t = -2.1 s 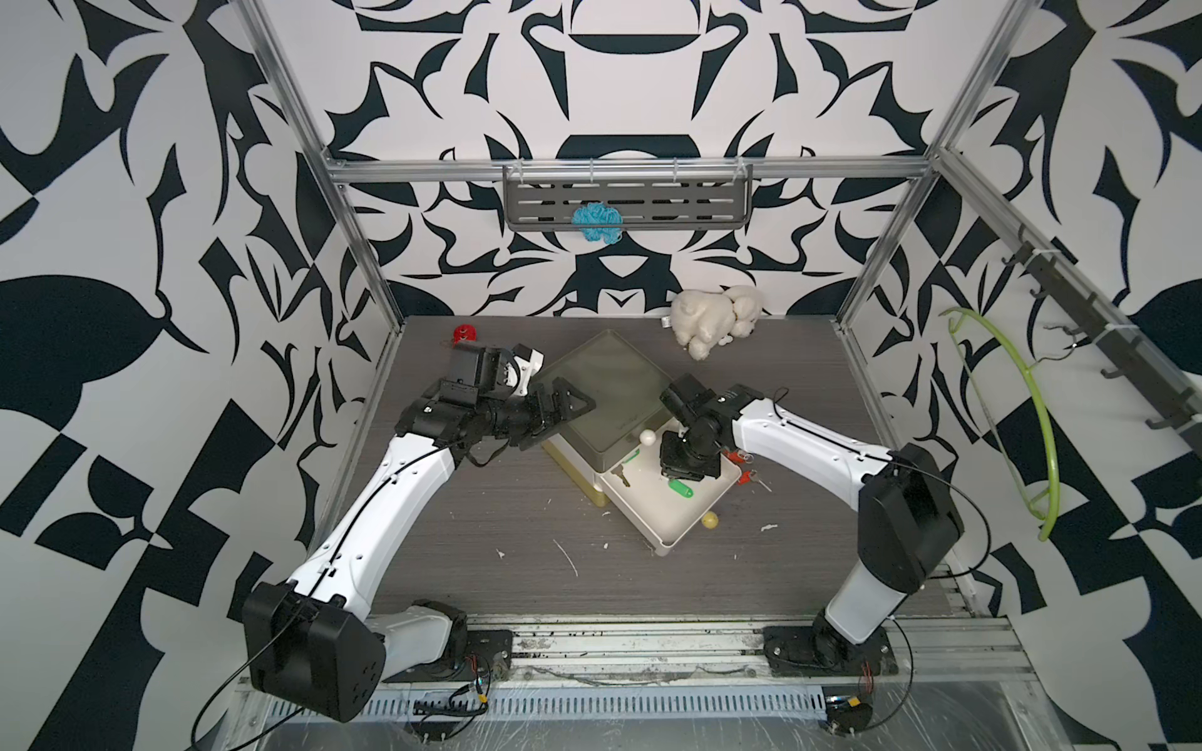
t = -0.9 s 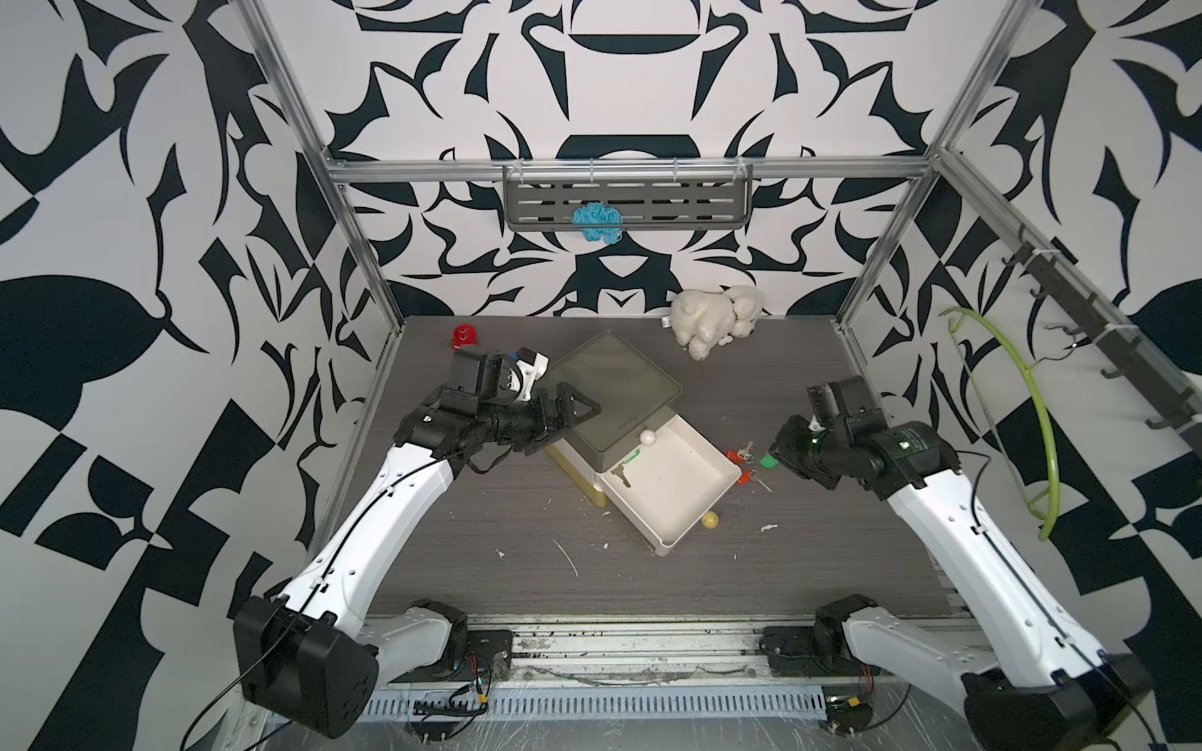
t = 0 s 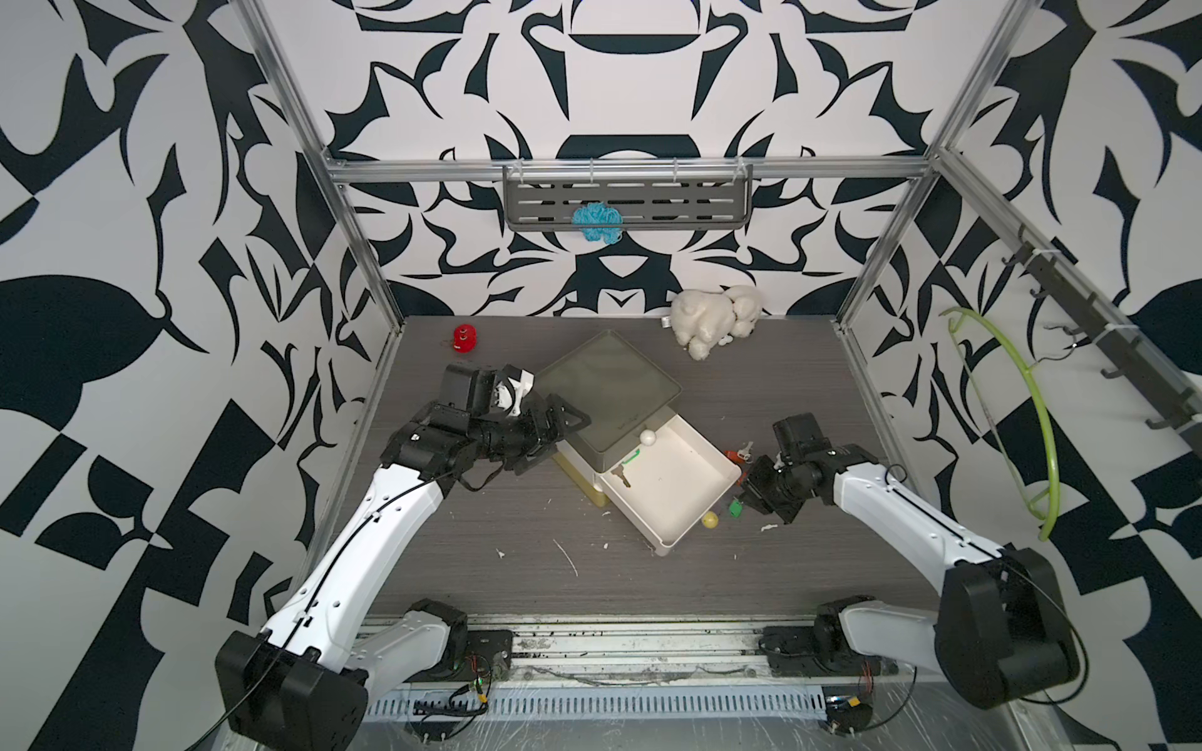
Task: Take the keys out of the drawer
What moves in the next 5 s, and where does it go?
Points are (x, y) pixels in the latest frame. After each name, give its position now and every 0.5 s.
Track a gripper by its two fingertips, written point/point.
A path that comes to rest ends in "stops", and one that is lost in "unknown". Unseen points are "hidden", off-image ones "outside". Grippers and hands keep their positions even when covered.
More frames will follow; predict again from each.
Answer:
right gripper: (740, 488)/(746, 498) (755, 488)/(763, 507) (759, 475)/(766, 496) (759, 475)/(766, 496) (770, 454)/(783, 469) (698, 471)/(710, 484) (638, 482)/(649, 494) (627, 471)/(637, 487) (631, 466)/(640, 483) (642, 472)/(652, 488) (628, 466)/(639, 478)

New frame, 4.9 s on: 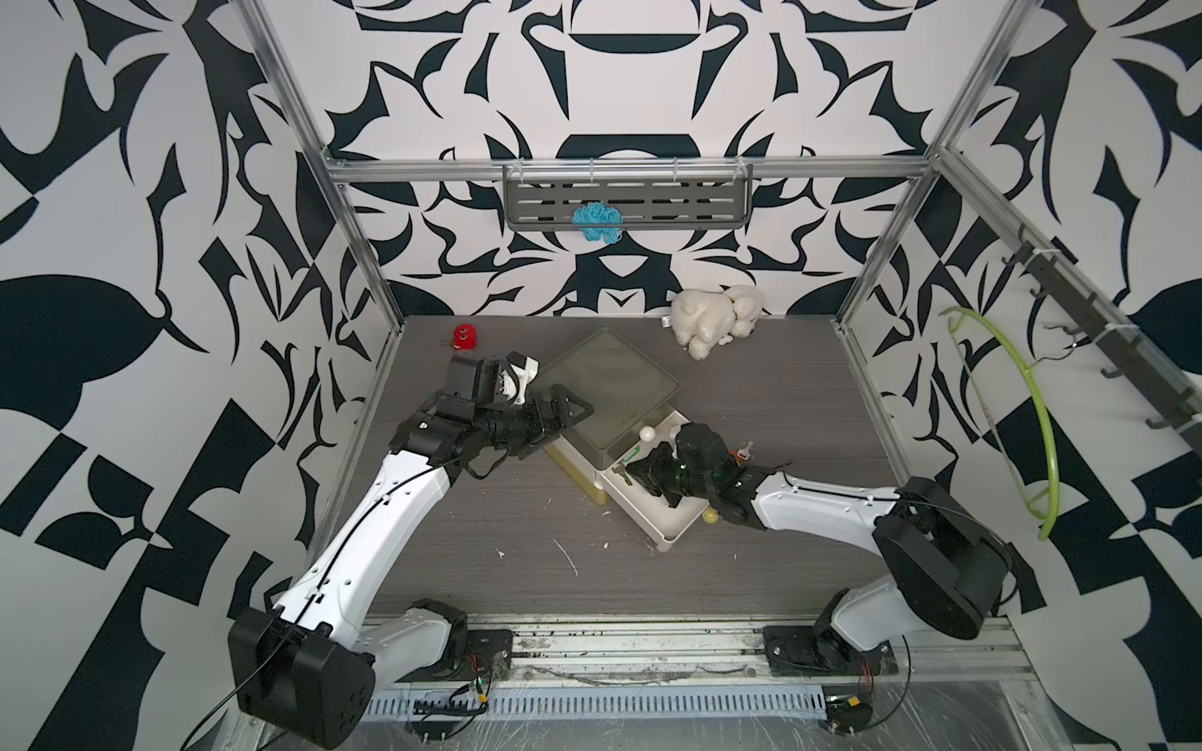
key with green and white tag: (625, 464) (625, 464) (625, 464) (627, 460) (629, 456) (629, 456) (629, 456) (629, 456) (629, 456) (665, 494) (683, 509)
right gripper: (627, 467)/(639, 479) (630, 462)/(641, 476) (632, 456)/(644, 473) (635, 446)/(648, 467) (637, 440)/(650, 463) (635, 446)/(650, 468) (672, 444)/(687, 465) (695, 457)/(708, 476) (712, 475)/(721, 492) (718, 482)/(727, 499) (716, 471)/(728, 486)

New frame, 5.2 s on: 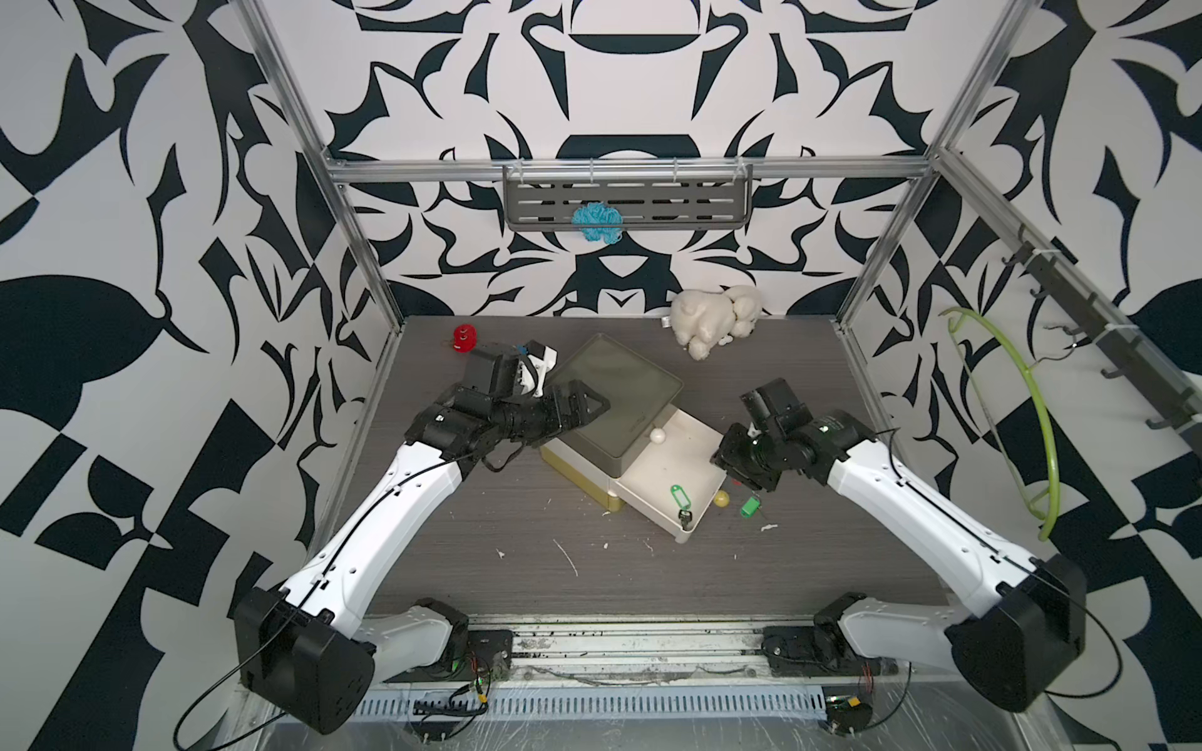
key with green and white tag: (682, 505) (683, 506) (684, 507) (684, 507) (685, 503) (684, 494) (716, 456) (775, 497) (770, 514) (762, 516) (761, 515)
left gripper: (610, 406)/(594, 392) (593, 418)/(578, 405) (581, 428)/(568, 415) (580, 431)/(566, 418) (577, 432)/(562, 419) (573, 430)/(558, 417) (577, 422)/(563, 409) (599, 430)/(584, 417) (601, 427)/(586, 416) (598, 425)/(583, 413) (603, 397)/(588, 386)
right gripper: (712, 458)/(725, 471) (688, 480)/(703, 489) (671, 497)/(689, 504) (668, 502)/(688, 511) (672, 498)/(688, 505) (678, 486)/(687, 490) (708, 445)/(717, 451) (766, 481)/(775, 490) (761, 499)/(770, 508) stops

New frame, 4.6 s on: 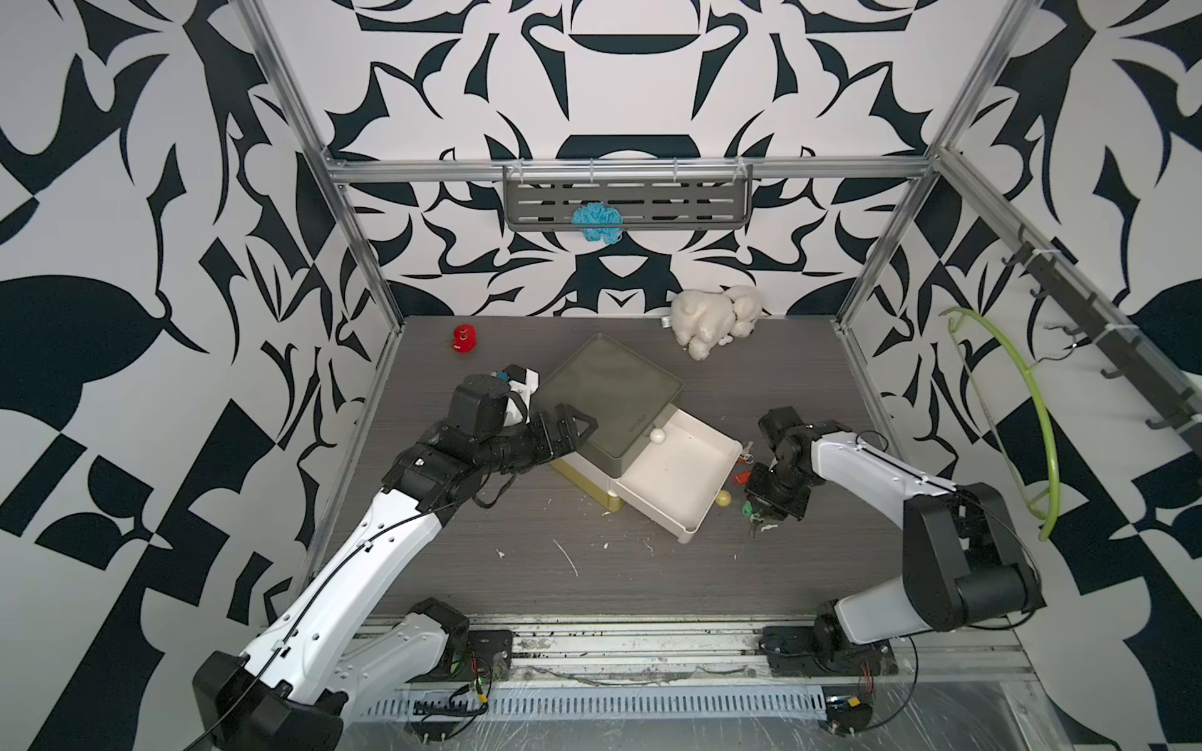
white drawer with yellow knob: (676, 473) (676, 473) (676, 473) (676, 473) (672, 469) (666, 465) (644, 451) (621, 437) (614, 434) stops
left gripper: (597, 424)/(582, 413) (605, 391)/(590, 379) (625, 394)/(609, 379) (629, 394)/(612, 379) (629, 395)/(612, 380) (629, 396)/(612, 381) (629, 396)/(612, 381) (628, 399)/(611, 384) (622, 408)/(605, 393) stops
right gripper: (749, 499)/(763, 513) (757, 496)/(772, 509) (746, 503)/(759, 515) (737, 503)/(750, 515) (728, 491)/(740, 502) (718, 476)/(727, 487) (693, 462)/(703, 473) (668, 448)/(679, 460) (661, 454)/(669, 467) (663, 449)/(670, 462) (665, 439)/(673, 451)

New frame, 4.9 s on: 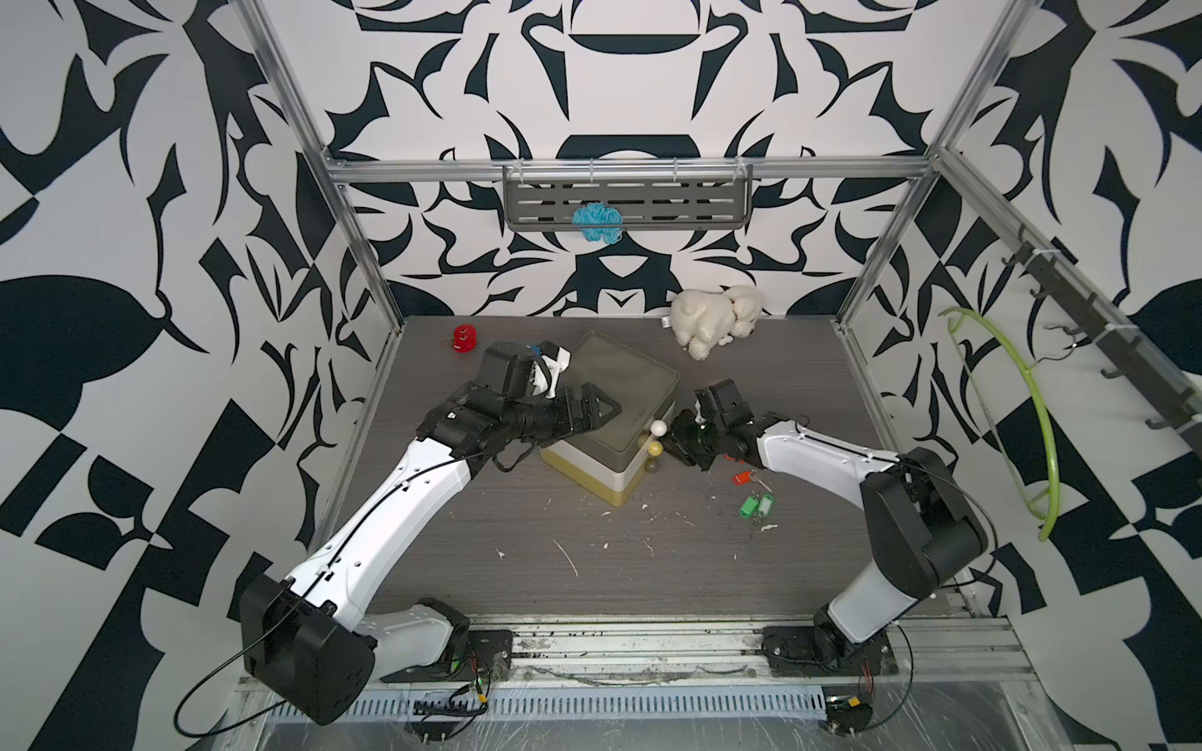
yellow drawer: (608, 449) (608, 449) (608, 449) (608, 449) (608, 449) (608, 449) (608, 449) (608, 449) (608, 449) (636, 465) (663, 480)
left gripper: (622, 409)/(605, 394) (615, 409)/(600, 396) (598, 429)/(583, 416) (602, 411)/(585, 399) (614, 401)/(597, 388) stops
right gripper: (663, 441)/(670, 452) (680, 425)/(689, 439) (687, 421)/(698, 436) (663, 464)/(676, 481) (650, 470)/(660, 487) (645, 467)/(653, 483) (660, 457)/(666, 471) (648, 462)/(655, 473) (650, 462)/(655, 471) (678, 479)/(685, 491) (706, 497)/(714, 510)

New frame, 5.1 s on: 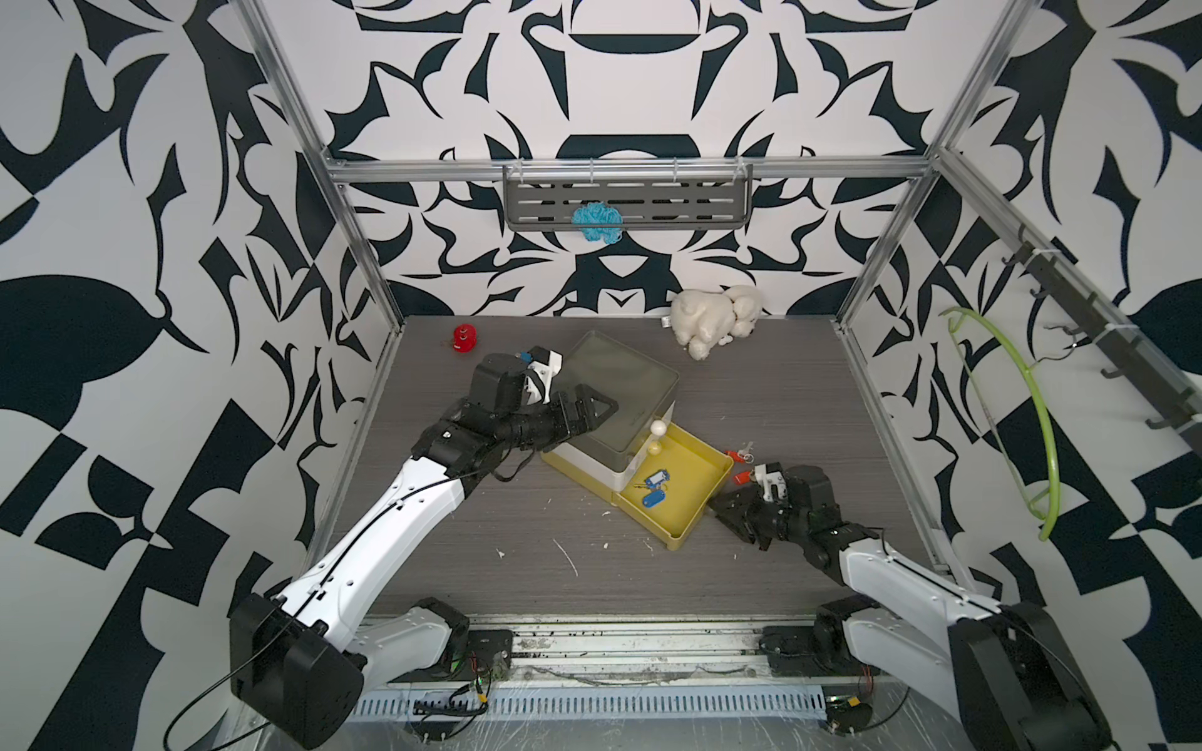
left gripper: (618, 407)/(601, 394) (611, 414)/(595, 402) (604, 421)/(588, 410) (597, 429)/(582, 418) (588, 445)/(572, 432) stops
right gripper: (710, 499)/(717, 513) (709, 492)/(717, 504) (709, 485)/(717, 496) (706, 479)/(716, 488) (679, 481)/(689, 491) (660, 483)/(669, 494) (661, 483)/(669, 495) (662, 484)/(669, 497) stops

